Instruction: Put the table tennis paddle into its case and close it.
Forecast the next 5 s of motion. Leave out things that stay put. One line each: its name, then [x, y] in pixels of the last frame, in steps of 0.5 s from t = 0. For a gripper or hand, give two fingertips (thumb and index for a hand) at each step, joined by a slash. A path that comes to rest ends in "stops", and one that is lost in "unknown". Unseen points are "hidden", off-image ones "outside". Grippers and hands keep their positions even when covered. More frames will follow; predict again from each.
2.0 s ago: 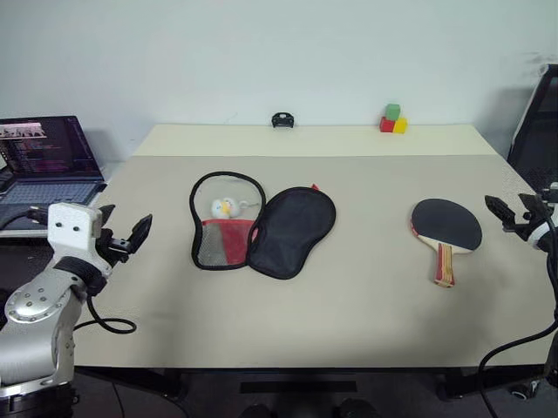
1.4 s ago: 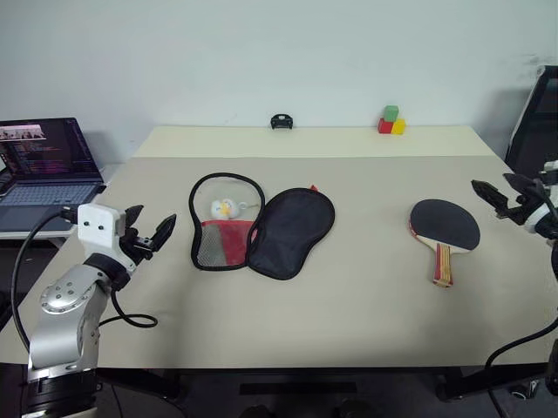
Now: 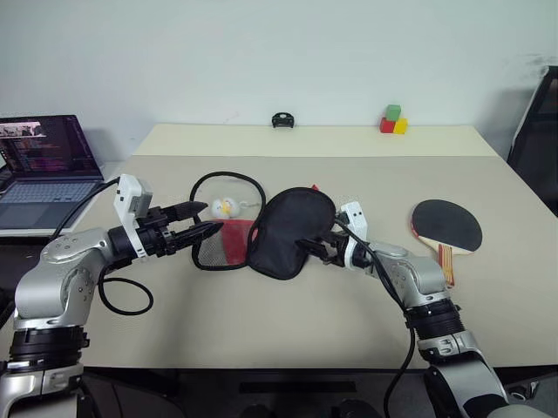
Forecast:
black and red paddle case: [262, 226] [261, 226] [259, 226] [259, 226] [261, 227] [280, 237] [300, 246] [319, 253] stops
white plush duck keychain: [226, 208] [225, 208] [222, 208] [222, 208] [222, 209] [235, 211] [250, 212] [266, 213] stops
left gripper: [208, 205]/[223, 224] [208, 206]/[223, 226] [208, 210]/[222, 232] [209, 211]/[223, 233] [214, 219]/[228, 241] [243, 229]/[254, 253] [272, 234]/[281, 261] [292, 239]/[298, 266] [292, 239]/[298, 266] [296, 239]/[302, 266] [307, 230]/[314, 259]
right gripper: [295, 242]/[316, 232] [298, 238]/[317, 228] [301, 242]/[315, 239] [281, 250]/[291, 249] [296, 252]/[301, 254] [317, 261]/[322, 263] [343, 269]/[347, 271] [366, 273]/[371, 275] [369, 267]/[374, 269] [379, 255]/[393, 252] [410, 240]/[435, 235]

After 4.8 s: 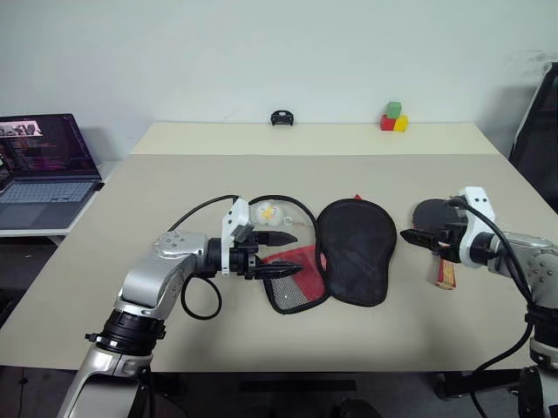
table tennis paddle: [446, 234] [446, 234] [445, 233] [440, 230] [427, 211] [386, 211] [360, 227] [356, 235] stops
left gripper: [298, 239]/[303, 267] [319, 216]/[329, 247] [319, 217]/[329, 248] [305, 216]/[315, 246] [277, 215]/[288, 243] [265, 215]/[276, 241] [265, 215]/[276, 241] [265, 216]/[276, 242] [261, 216]/[273, 242] [241, 221]/[255, 244] [220, 229]/[238, 246]
right gripper: [399, 233]/[422, 227] [427, 252]/[453, 246] [420, 250]/[448, 246] [425, 250]/[444, 247] [422, 237]/[435, 234] [386, 237]/[400, 234] [363, 251]/[376, 247] [350, 253]/[373, 249] [342, 246]/[373, 236] [350, 248]/[378, 233] [358, 249]/[377, 228]

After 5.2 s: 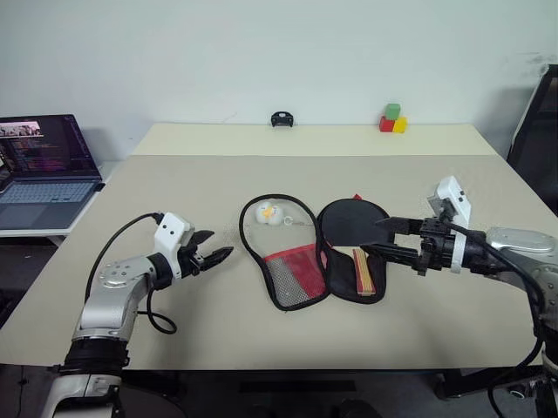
black and red paddle case: [320, 253] [321, 252] [333, 248] [360, 248] [358, 248] [359, 248] [353, 248] [350, 247] [350, 246] [324, 266] [306, 286]
table tennis paddle: [357, 239] [357, 239] [361, 239] [361, 239] [361, 239] [361, 239] [355, 239] [352, 239] [350, 239] [324, 257] [307, 277]
left gripper: [214, 233]/[234, 247] [243, 246]/[257, 264] [294, 231]/[306, 251] [346, 210]/[357, 234] [310, 212]/[320, 237] [276, 208]/[288, 236] [275, 208]/[287, 235] [274, 207]/[286, 234] [255, 239]/[263, 267] [251, 267]/[256, 298] [248, 291]/[250, 325]
right gripper: [360, 247]/[375, 223] [367, 241]/[380, 214] [371, 241]/[384, 213] [379, 242]/[397, 218] [377, 254]/[402, 239] [379, 253]/[404, 247] [369, 254]/[393, 247] [361, 258]/[375, 253] [357, 258]/[366, 256] [334, 278]/[342, 274] [318, 298]/[327, 293]

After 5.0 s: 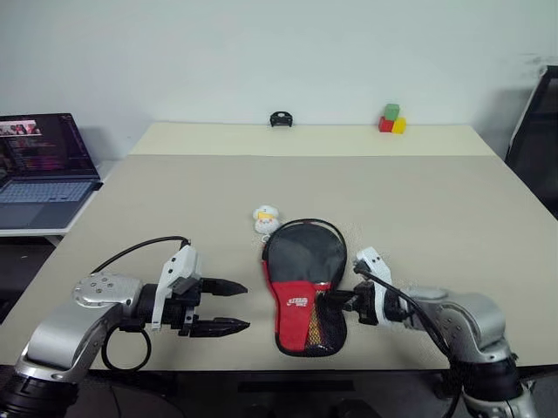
black and red paddle case: [306, 286] [310, 293] [314, 297] [311, 296] [311, 296] [311, 296] [311, 296] [311, 296] [311, 296] [312, 296] [316, 297]
table tennis paddle: [307, 277] [311, 284] [316, 287] [311, 286] [311, 286] [311, 286] [311, 286] [311, 286] [311, 286] [312, 287] [317, 288]
white plush duck keychain: [267, 219] [267, 224] [270, 226] [264, 226] [264, 226] [264, 226] [264, 226] [263, 227] [265, 229] [269, 226] [285, 221]
left gripper: [248, 291]/[250, 325] [255, 291]/[255, 325] [257, 295]/[257, 329] [244, 274]/[251, 304] [236, 246]/[249, 270] [244, 226]/[260, 244] [252, 206]/[271, 218] [259, 219]/[278, 233] [263, 226]/[276, 236] [266, 225]/[275, 232] [282, 220]/[291, 229]
right gripper: [318, 298]/[327, 293] [322, 308]/[331, 303] [323, 317]/[332, 307] [347, 293]/[365, 274] [318, 278]/[335, 252] [299, 282]/[317, 256] [280, 286]/[299, 259] [280, 285]/[300, 259] [278, 283]/[299, 259] [283, 283]/[304, 258] [290, 284]/[311, 258]

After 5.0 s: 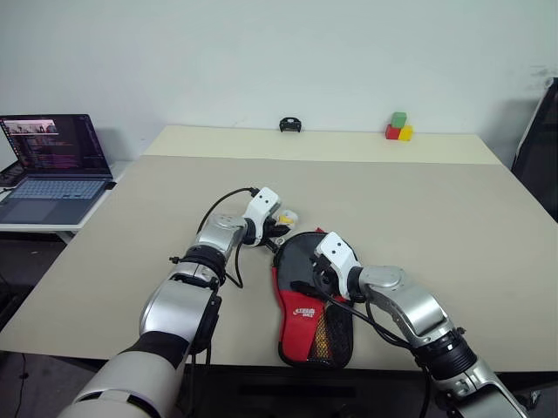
white plush duck keychain: [285, 221] [294, 218] [318, 212] hidden hidden [364, 234] [358, 232] stops
white VR controller: hidden hidden [5, 182] [28, 194] [25, 244] hidden hidden hidden hidden hidden hidden
left gripper: [282, 220]/[290, 229] [290, 217]/[298, 225] [314, 209]/[322, 217] [346, 209]/[353, 217] [362, 217]/[368, 226] [366, 226]/[371, 242] [330, 215]/[340, 234] [267, 200]/[286, 218] [286, 222]/[303, 245] [309, 236]/[326, 264] [318, 246]/[334, 274]
right gripper: [290, 284]/[310, 258] [292, 284]/[313, 258] [300, 284]/[323, 260] [302, 283]/[325, 262] [302, 283]/[326, 263] [302, 281]/[324, 261] [304, 279]/[326, 259] [311, 278]/[334, 258] [333, 278]/[353, 257] [360, 261]/[379, 243] [350, 224]/[373, 213]
human hand: outside outside [1, 156]/[22, 186] [32, 166]/[61, 196] [39, 216]/[75, 238] [11, 219]/[42, 230] outside outside outside outside outside

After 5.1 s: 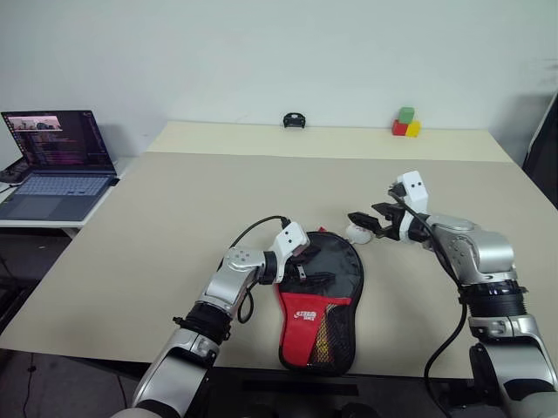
black and red paddle case: [320, 300] [320, 300] [321, 301] [323, 301] [324, 301] stops
table tennis paddle: [322, 290] [322, 290] [323, 290] [325, 291] [326, 292] [330, 296] [330, 299] [330, 299] [328, 298] stops
white plush duck keychain: [360, 230] [360, 229] [373, 237] [390, 248] [407, 259] [401, 325] [390, 393] [372, 400] [351, 398] [349, 387] [350, 386]
left gripper: [321, 249]/[336, 276] [322, 250]/[337, 278] [324, 251]/[338, 280] [327, 252]/[340, 281] [330, 253]/[343, 283] [336, 256]/[347, 287] [338, 259]/[348, 291] [337, 259]/[347, 292] [331, 260]/[342, 292] [293, 252]/[307, 281] [258, 239]/[277, 263]
right gripper: [347, 214]/[371, 206] [340, 224]/[362, 215] [351, 235]/[371, 228] [370, 245]/[386, 239] [389, 256]/[401, 250] [379, 327]/[392, 318] [370, 406]/[382, 395] [354, 413]/[364, 397] [347, 381]/[352, 343] [368, 270]/[383, 248] [376, 246]/[391, 227]

